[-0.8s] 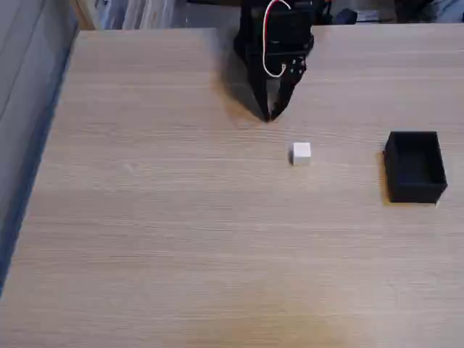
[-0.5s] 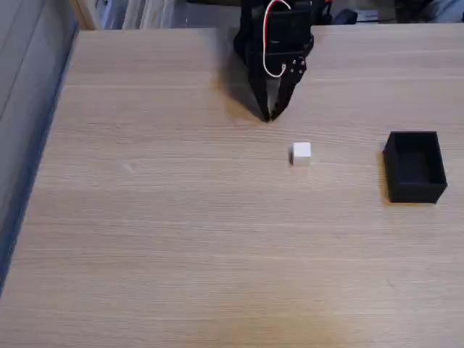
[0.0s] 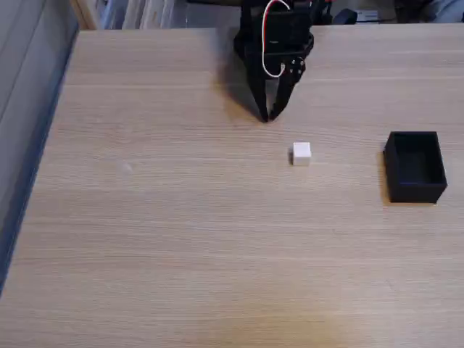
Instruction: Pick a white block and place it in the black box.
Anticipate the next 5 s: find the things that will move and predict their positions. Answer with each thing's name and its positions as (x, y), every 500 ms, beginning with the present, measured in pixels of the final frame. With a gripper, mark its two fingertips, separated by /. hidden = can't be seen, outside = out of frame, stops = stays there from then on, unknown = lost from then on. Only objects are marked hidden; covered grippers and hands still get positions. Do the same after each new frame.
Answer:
gripper: (269, 119)/(269, 119) (269, 119)/(269, 119) (269, 119)/(269, 119) (265, 114)/(265, 114) (270, 106)/(281, 105) (274, 100)/(301, 97) (284, 115)/(313, 112) (286, 130)/(316, 128) (287, 147)/(318, 146) (289, 154)/(319, 154) (286, 149)/(298, 149)

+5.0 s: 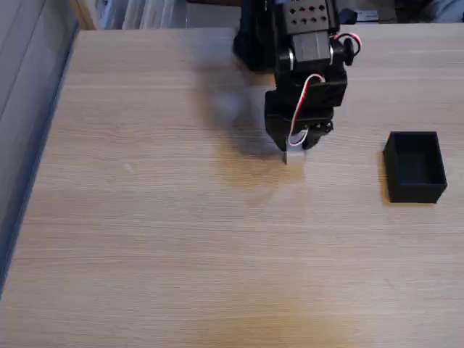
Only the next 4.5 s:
white block: (295, 153) (303, 141) (373, 103) (433, 107) (434, 140) (409, 158) (407, 162) stops
gripper: (286, 149)/(298, 149) (288, 142)/(301, 140) (358, 105)/(369, 100) (426, 105)/(437, 98) (425, 141)/(437, 135) (422, 145)/(441, 135) (345, 138)/(345, 138) (273, 132)/(273, 132) (270, 120)/(270, 120) (271, 119)/(271, 119)

